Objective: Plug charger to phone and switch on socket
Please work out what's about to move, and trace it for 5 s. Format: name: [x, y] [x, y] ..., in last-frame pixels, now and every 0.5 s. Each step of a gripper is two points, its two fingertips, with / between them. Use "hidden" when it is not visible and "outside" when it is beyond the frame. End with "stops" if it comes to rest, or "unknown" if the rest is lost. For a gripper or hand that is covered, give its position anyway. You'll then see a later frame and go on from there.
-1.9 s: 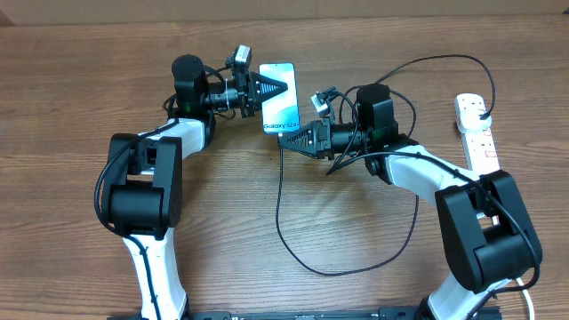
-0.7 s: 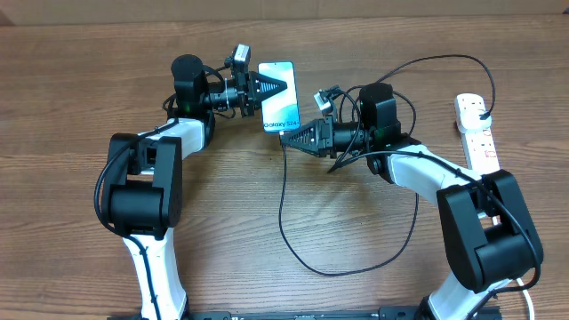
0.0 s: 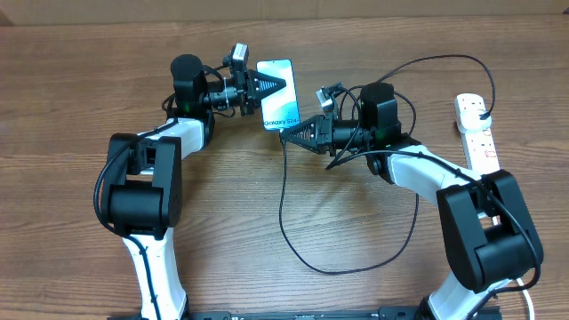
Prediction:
Galaxy smartphone: [278, 94] [277, 92] [279, 97] [258, 92] [250, 90] [242, 89] [238, 89] [238, 89] [242, 91] [249, 94] [255, 97]
robot's left gripper: [286, 84]/[286, 83] [284, 81]/[284, 81] [286, 86]/[286, 85] [262, 79]/[262, 79] [243, 77]/[243, 77] [243, 78]/[243, 77] [244, 78]/[243, 77] [244, 78]/[243, 77] [244, 78]/[244, 78] [246, 83]/[246, 83] [262, 86]/[262, 85]
robot's right gripper: [285, 134]/[285, 134] [285, 127]/[287, 130] [299, 118]/[301, 122] [267, 148]/[276, 149] [251, 167]/[281, 158] [256, 154]/[292, 142] [265, 160]/[287, 152] [267, 155]/[279, 151] [274, 153]/[274, 153] [275, 141]/[275, 141] [268, 160]/[268, 160]

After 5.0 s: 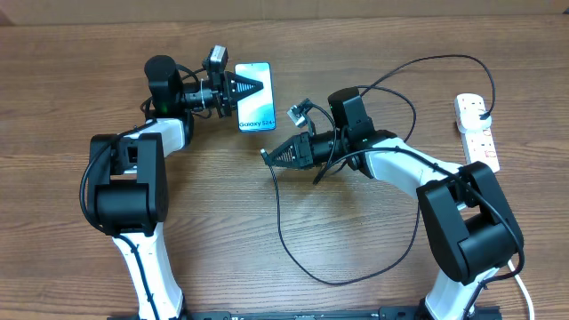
Galaxy smartphone: [255, 97] [254, 89] [259, 89] stops
black charger cable: [381, 160] [380, 154] [380, 151] stops
robot's left gripper: [262, 86]/[262, 85] [260, 78]/[260, 77] [264, 76]/[264, 76] stops
robot's right gripper: [268, 160]/[268, 160] [268, 144]/[268, 144] [268, 137]/[268, 137] [270, 133]/[270, 133] [273, 131]/[273, 131] [274, 130]/[274, 130] stops

